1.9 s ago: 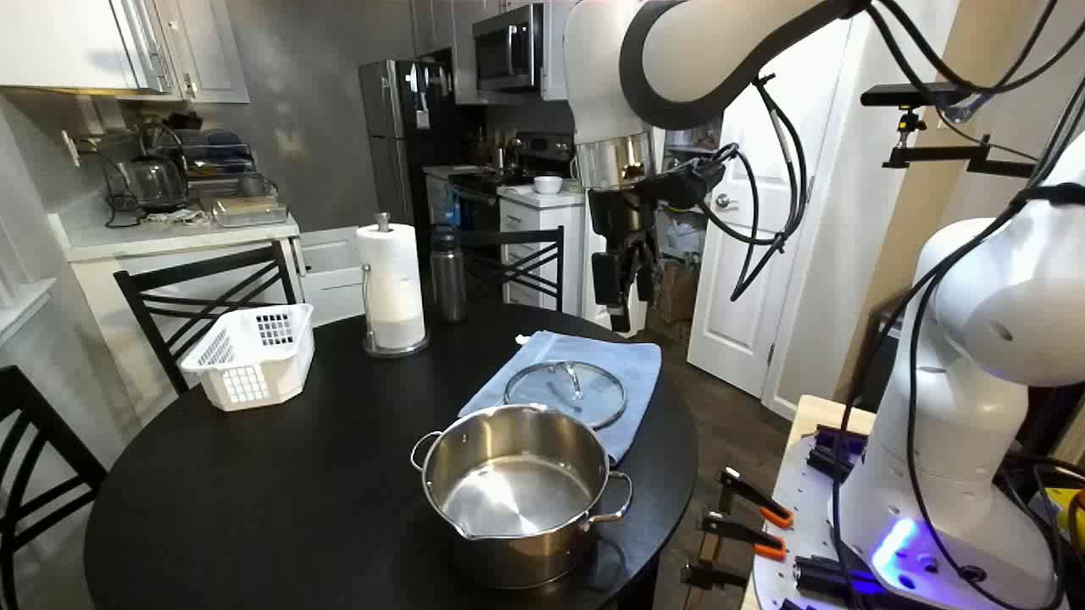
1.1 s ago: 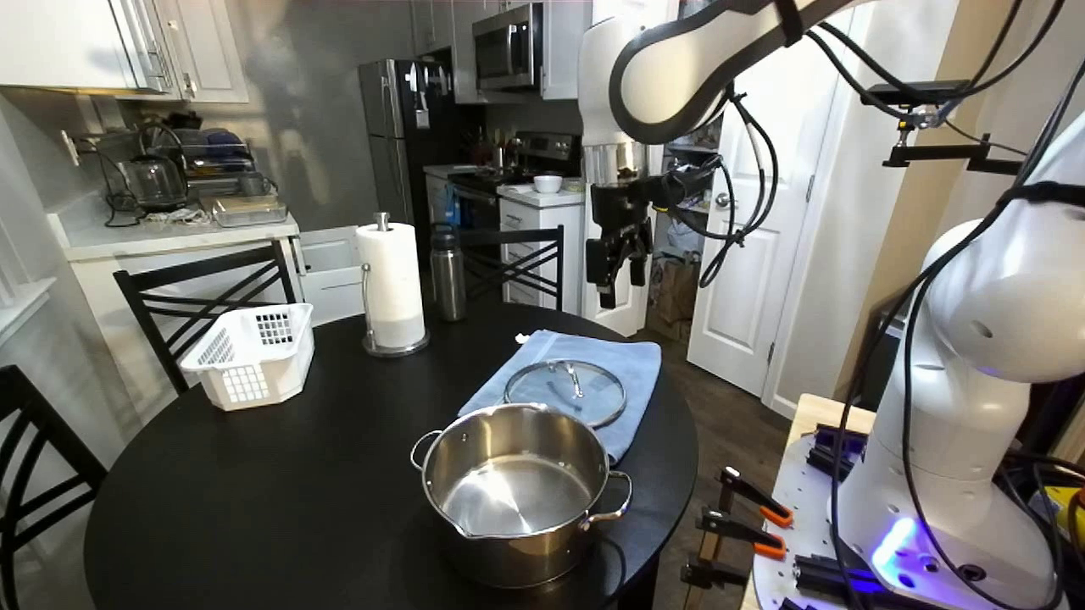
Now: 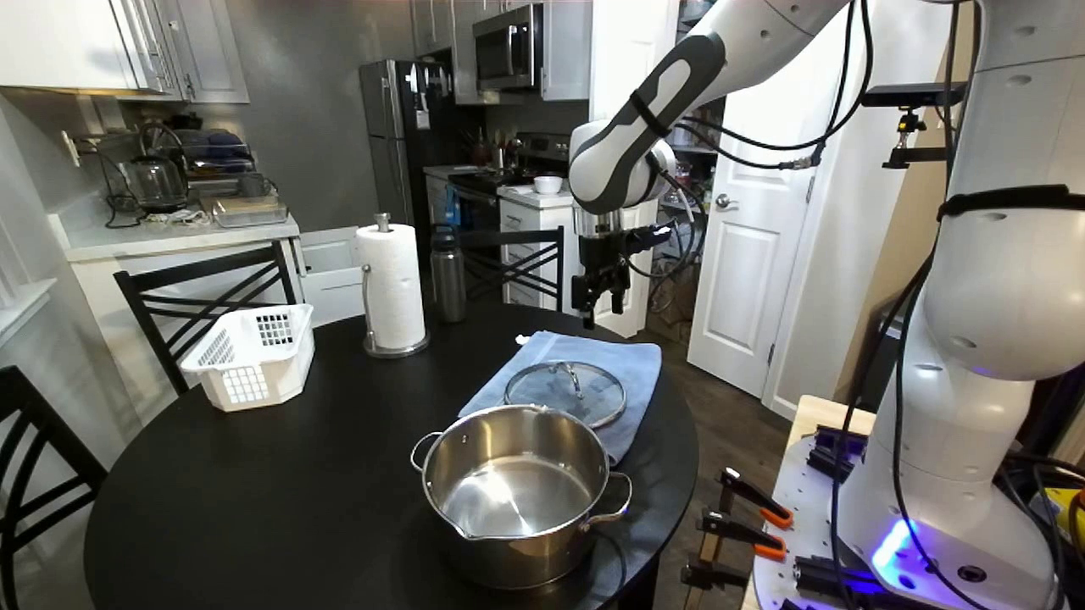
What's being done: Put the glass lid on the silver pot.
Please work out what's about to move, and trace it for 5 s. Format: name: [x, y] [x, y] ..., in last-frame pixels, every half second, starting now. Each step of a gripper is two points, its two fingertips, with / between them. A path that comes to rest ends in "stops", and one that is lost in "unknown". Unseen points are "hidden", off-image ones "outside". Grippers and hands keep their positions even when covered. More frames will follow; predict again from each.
glass lid: [565, 393] [565, 393] [565, 393] [565, 393] [565, 393] [565, 393] [565, 393] [565, 393] [560, 388] [545, 370] [544, 340]
gripper: [617, 313]/[591, 328] [617, 314]/[591, 328] [605, 323]/[574, 338] [593, 339]/[560, 353] [582, 359]/[549, 371] [586, 368]/[554, 381] [578, 371]/[555, 380] [567, 371]/[560, 373] [565, 369]/[559, 371] [542, 342]/[536, 345] [543, 318]/[538, 321]

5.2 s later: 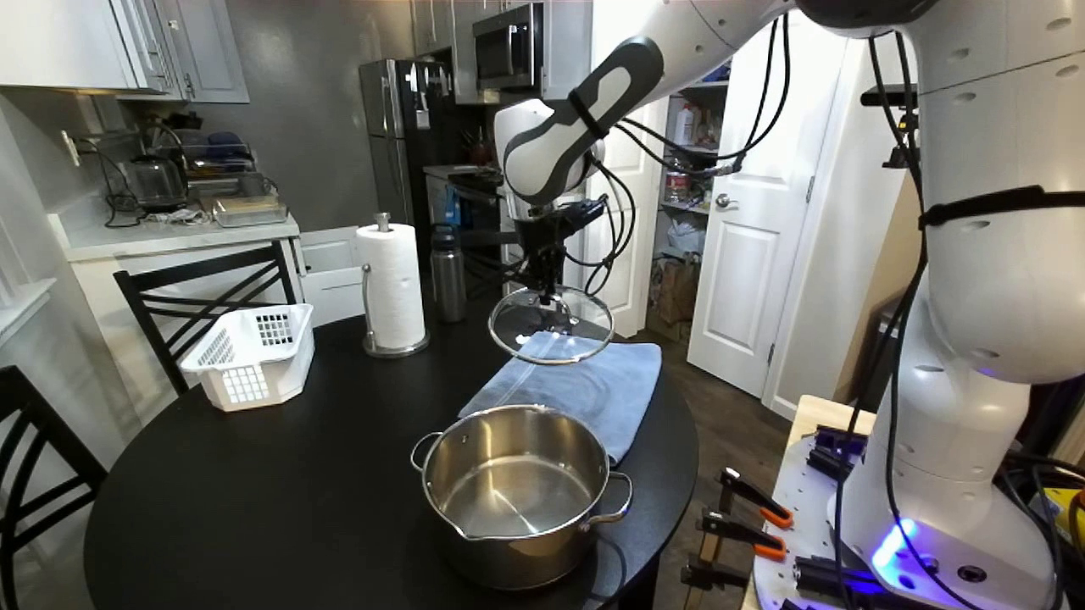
glass lid: [551, 325] [538, 330] [532, 361] [533, 394] [539, 417] [531, 425] [530, 447] [520, 461] [509, 461] [513, 462] [519, 468]
gripper: [551, 300]/[546, 304] [538, 298]/[535, 303] [522, 335]/[521, 341] [530, 359]/[531, 366] [536, 383]/[539, 390] [525, 387]/[529, 394] [519, 409]/[524, 418] [512, 424]/[518, 432] [503, 417]/[507, 426] [508, 419]/[511, 428] [511, 425]/[516, 434]

